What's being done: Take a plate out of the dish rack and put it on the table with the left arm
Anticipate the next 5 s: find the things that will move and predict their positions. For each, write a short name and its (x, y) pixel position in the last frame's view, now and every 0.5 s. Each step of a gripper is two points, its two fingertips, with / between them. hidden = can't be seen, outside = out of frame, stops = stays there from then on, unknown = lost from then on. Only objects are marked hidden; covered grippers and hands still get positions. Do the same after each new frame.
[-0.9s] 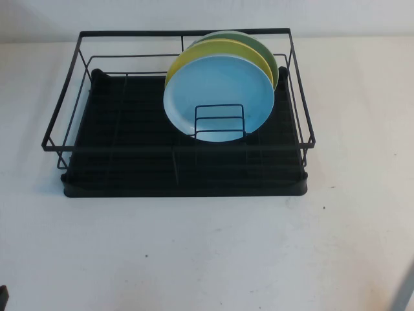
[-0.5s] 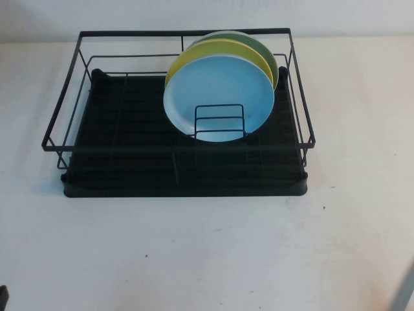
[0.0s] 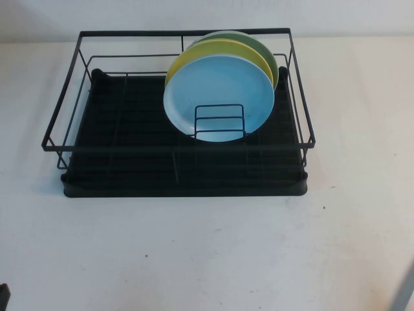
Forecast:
light blue plate: (219, 98) (219, 98) (219, 98) (219, 98) (219, 98) (219, 98) (219, 98) (220, 99) (221, 100) (223, 77) (226, 39)
robot's left gripper: outside outside outside outside (104, 49)/(104, 49) (176, 48)/(183, 77) (204, 40)/(214, 70) (207, 50)/(216, 73) (209, 58)/(215, 72) (211, 58)/(213, 62) outside

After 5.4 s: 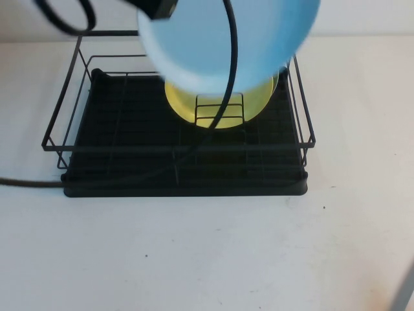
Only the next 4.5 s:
light blue plate: (228, 9) (171, 190) (163, 219) (158, 244) (164, 251) (171, 256) stops
robot's left gripper: outside (120, 159)/(122, 159) (121, 246)/(123, 246) (112, 226)/(123, 225) (111, 234)/(129, 232) (97, 206)/(117, 209) (67, 157)/(68, 158) (31, 232)/(32, 232) (48, 281)/(48, 281) outside

